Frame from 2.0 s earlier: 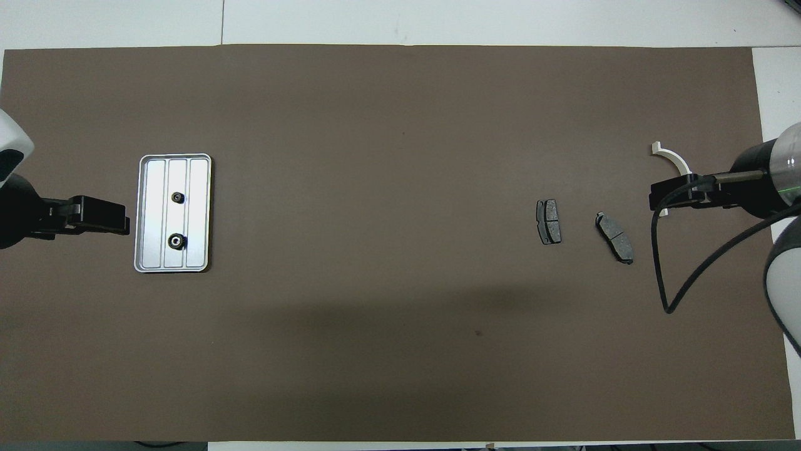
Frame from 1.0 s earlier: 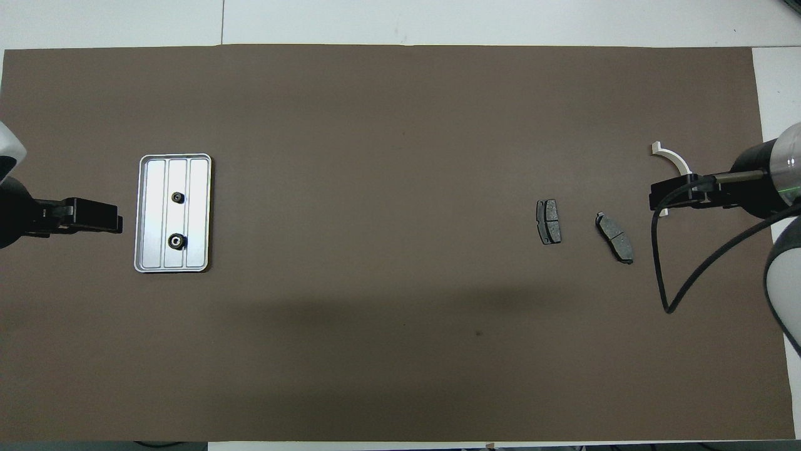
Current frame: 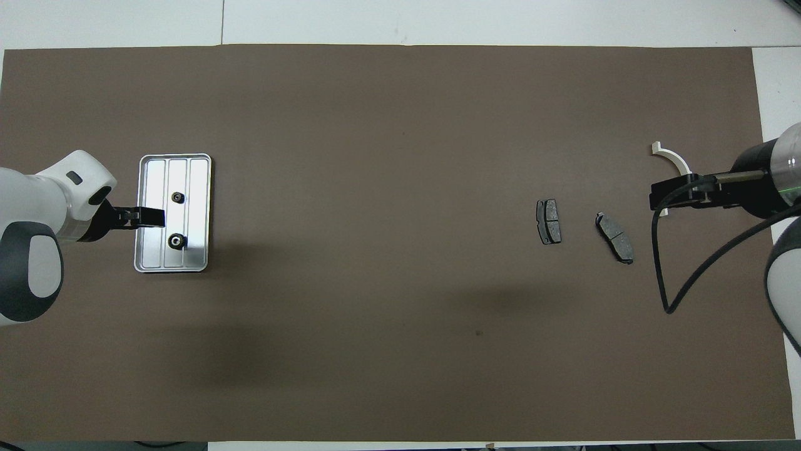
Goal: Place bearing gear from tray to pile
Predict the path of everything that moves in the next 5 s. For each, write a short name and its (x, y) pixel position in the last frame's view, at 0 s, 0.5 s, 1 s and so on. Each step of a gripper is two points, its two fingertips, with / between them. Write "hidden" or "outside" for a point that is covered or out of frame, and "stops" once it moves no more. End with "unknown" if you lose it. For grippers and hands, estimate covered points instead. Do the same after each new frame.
large black bearing gear: (178, 241) (178, 241) (178, 241) (178, 241) (178, 241) (178, 236) (212, 218) (265, 198) hidden hidden hidden
robot's left gripper: (157, 218)/(108, 221) (168, 222)/(121, 224) (179, 229)/(134, 231) (186, 238)/(143, 240) (195, 242)/(159, 243) (187, 238)/(171, 239) (180, 208)/(162, 210) (328, 229)/(311, 234) (374, 241)/(359, 247) (388, 239)/(373, 245) (386, 239)/(371, 245)
robot's right gripper: (723, 200)/(655, 202) (726, 199)/(658, 201) (730, 199)/(662, 200) (732, 199)/(664, 200) (738, 199)/(669, 199) (741, 197)/(673, 197) (738, 200)/(670, 200) (704, 199)/(643, 198) (665, 189)/(612, 186) (653, 184)/(602, 180) (650, 184)/(600, 179)

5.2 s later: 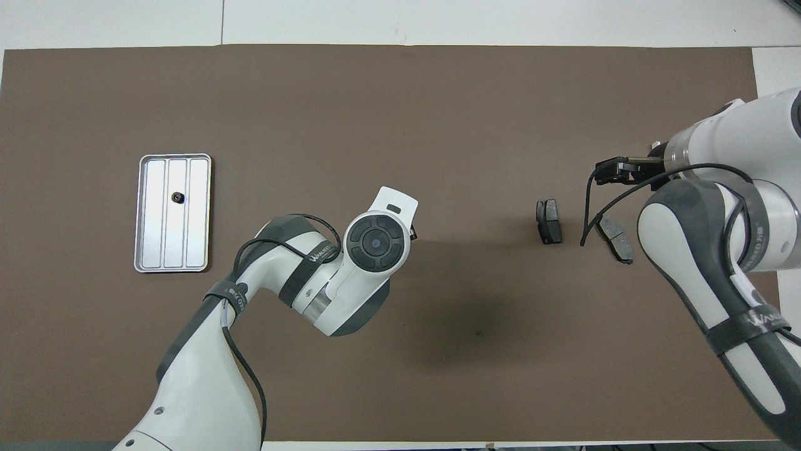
small black bearing gear: (178, 197) (178, 197) hidden hidden hidden (178, 197) (178, 197) (178, 197) (178, 194) (210, 191) (264, 188)
robot's left gripper: (386, 239)/(371, 245) (388, 229)/(355, 241) (280, 172)/(242, 180) (192, 171)/(152, 174) (168, 178)/(129, 180) (178, 181)/(141, 183) (187, 192)/(152, 194) (184, 195)/(161, 196) (177, 191)/(166, 192) (170, 170)/(158, 171) (214, 171)/(202, 172)
robot's right gripper: (650, 184)/(600, 179) (647, 185)/(597, 179) (585, 198)/(536, 185) (491, 238)/(444, 218) (438, 257)/(395, 235) (402, 258)/(363, 236) (400, 249)/(362, 227) (403, 254)/(366, 234) (395, 250)/(372, 237) (390, 247)/(376, 240) (422, 227)/(406, 220)

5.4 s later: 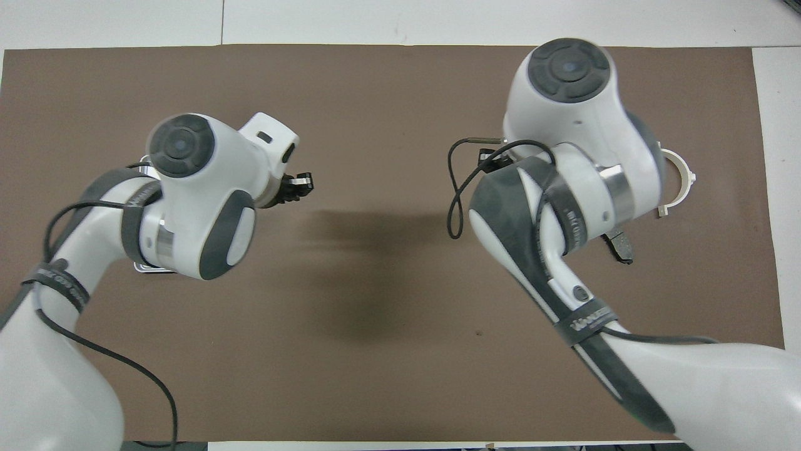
small black bearing gear: (303, 185) hidden hidden hidden (387, 234) (387, 234) (387, 234) hidden hidden hidden hidden
robot's left gripper: (292, 193)/(280, 195) (380, 229)/(369, 232) (391, 230)/(380, 234) (392, 230)/(377, 234) (400, 216)/(359, 229) (329, 179)/(284, 192) (193, 160)/(142, 167) (139, 186)/(77, 191) (106, 218)/(37, 224) (73, 233)/outside (68, 221)/outside
robot's right gripper: (527, 182)/(507, 179) (630, 147)/(611, 149) (619, 152)/(602, 154) (613, 152)/(597, 153) (621, 151)/(593, 153) (626, 150)/(578, 154) (503, 204)/(454, 188) (432, 237)/(389, 214) (406, 246)/(367, 224) (408, 243)/(374, 224) (403, 241)/(381, 229)

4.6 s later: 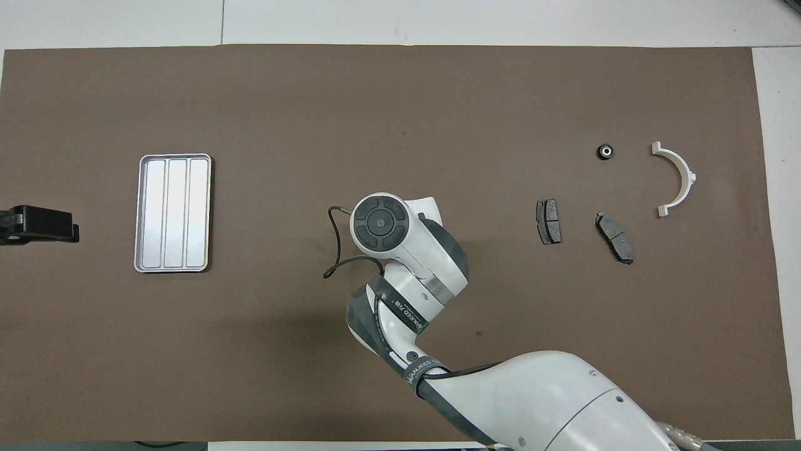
robot's right gripper: (409, 244)/(375, 225) (400, 239)/(385, 230) (400, 238)/(391, 233) (483, 188)/(471, 185) (587, 154)/(574, 155) (577, 157)/(566, 157) (572, 156)/(561, 157) (591, 149)/(550, 151) (613, 142)/(567, 143) (643, 150)/(590, 151) (720, 200)/(650, 199)

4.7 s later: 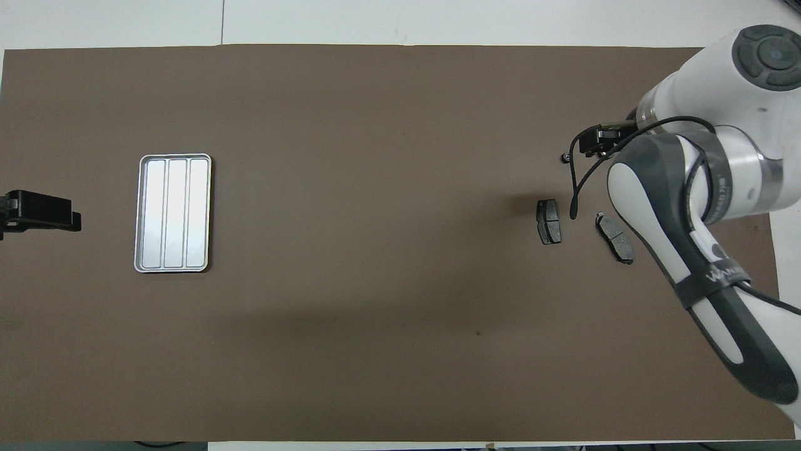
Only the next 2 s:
robot's right gripper: (679, 171)/(618, 172) (727, 212)/(654, 211) (728, 215)/(655, 214) (738, 216)/(663, 216) (736, 217)/(661, 216)

